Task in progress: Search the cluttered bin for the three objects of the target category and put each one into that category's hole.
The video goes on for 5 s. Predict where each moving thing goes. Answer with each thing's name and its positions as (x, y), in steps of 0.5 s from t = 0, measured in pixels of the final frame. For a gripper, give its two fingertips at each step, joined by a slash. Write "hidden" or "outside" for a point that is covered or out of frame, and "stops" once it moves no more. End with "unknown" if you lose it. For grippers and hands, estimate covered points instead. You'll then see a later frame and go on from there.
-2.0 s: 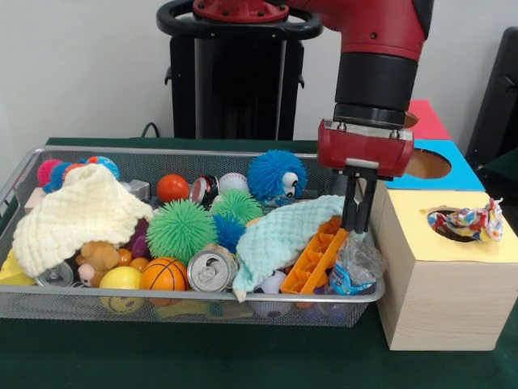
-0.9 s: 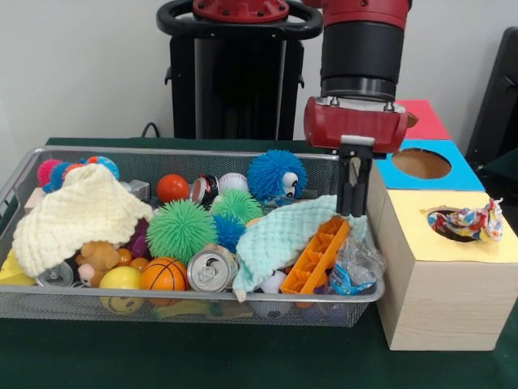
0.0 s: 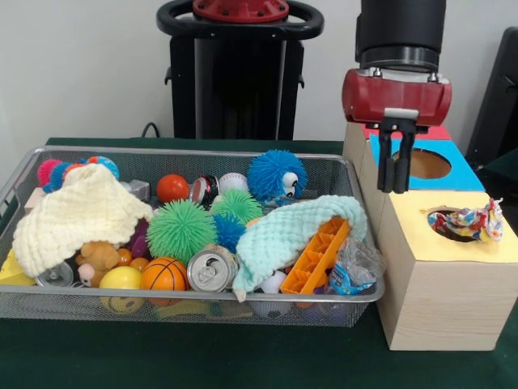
multicolored patterned cloth: (469, 223) (469, 223) (469, 223) (469, 223) (471, 224) (475, 232) (475, 239) (475, 241) (474, 242) (471, 241) (468, 239)
gripper: (389, 188)/(389, 188) (443, 165)/(443, 165) (488, 149)/(488, 149) (491, 169)/(491, 169) (469, 213)/(469, 213) (475, 223)/(475, 223) (478, 240)/(478, 240) (479, 242)/(479, 242) (477, 244)/(477, 244) (475, 242)/(475, 242) (474, 242)/(474, 242)

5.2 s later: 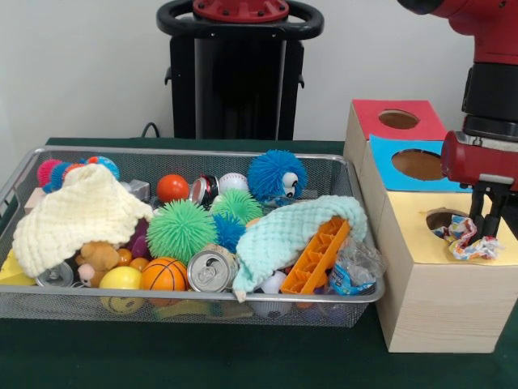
multicolored patterned cloth: (468, 239) (468, 239) (467, 239) (465, 240) (465, 240) (466, 240) (466, 239) (466, 238) (465, 236) (462, 234) (458, 234)
gripper: (474, 242)/(474, 242) (474, 242)/(474, 242) (473, 243)/(473, 243) (472, 247)/(472, 247) (473, 245)/(473, 245) (473, 244)/(473, 244) (473, 243)/(473, 243) (473, 243)/(473, 243) (471, 241)/(471, 241) (469, 241)/(469, 241) (461, 241)/(461, 241)

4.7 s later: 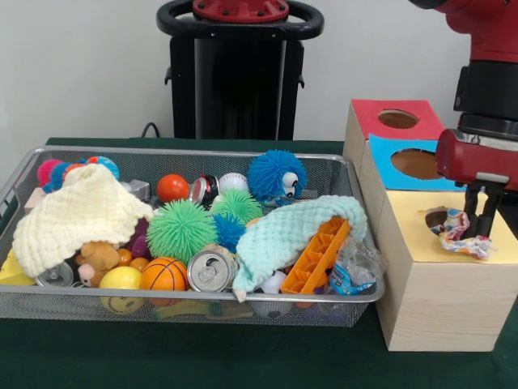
multicolored patterned cloth: (461, 234) (456, 234) (455, 234) (452, 236) (451, 236) (451, 237) (450, 237) (449, 236) (444, 239) (443, 240) (441, 231)
gripper: (467, 241)/(467, 241) (461, 241)/(461, 241) (460, 241)/(460, 241) (458, 243)/(458, 243) (458, 243)/(458, 243) (458, 244)/(458, 244) (458, 243)/(458, 243) (457, 243)/(457, 243) (454, 244)/(454, 244) (453, 244)/(453, 244) (448, 238)/(448, 238)

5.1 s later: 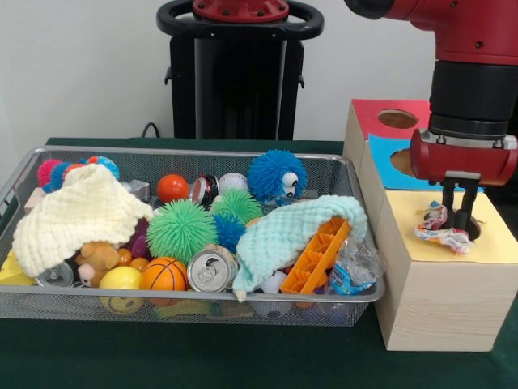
multicolored patterned cloth: (440, 229) (441, 224) (441, 222) (436, 229) hidden hidden hidden (450, 223) stops
gripper: (446, 236)/(446, 236) (439, 231)/(439, 231) (434, 230)/(434, 230) (430, 257)/(430, 257) (432, 270)/(432, 270) (435, 270)/(435, 270) (440, 264)/(440, 264) (445, 235)/(445, 235) (448, 196)/(448, 196) (457, 160)/(457, 160) (461, 157)/(461, 157)

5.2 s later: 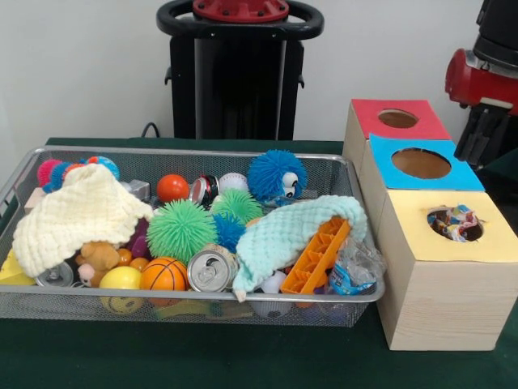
gripper: (462, 158)/(462, 158) (457, 161)/(457, 161) (414, 190)/(414, 190) (384, 213)/(345, 205) (346, 234)/(306, 229) (355, 233)/(314, 230) (364, 239)/(322, 237) (354, 245)/(313, 244) (358, 252)/(316, 252) (358, 277)/(318, 278) (324, 293)/(286, 294)

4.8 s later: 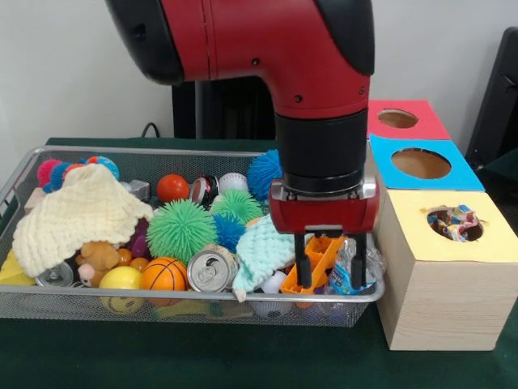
gripper: (345, 288)/(306, 288) (308, 294)/(270, 295) (291, 293)/(252, 293) (302, 267)/(262, 267) (322, 217)/(285, 217) (311, 201)/(278, 200) (297, 215)/(265, 215) (292, 253)/(261, 253) (294, 276)/(265, 277) (294, 276)/(265, 276) (286, 275)/(276, 275)

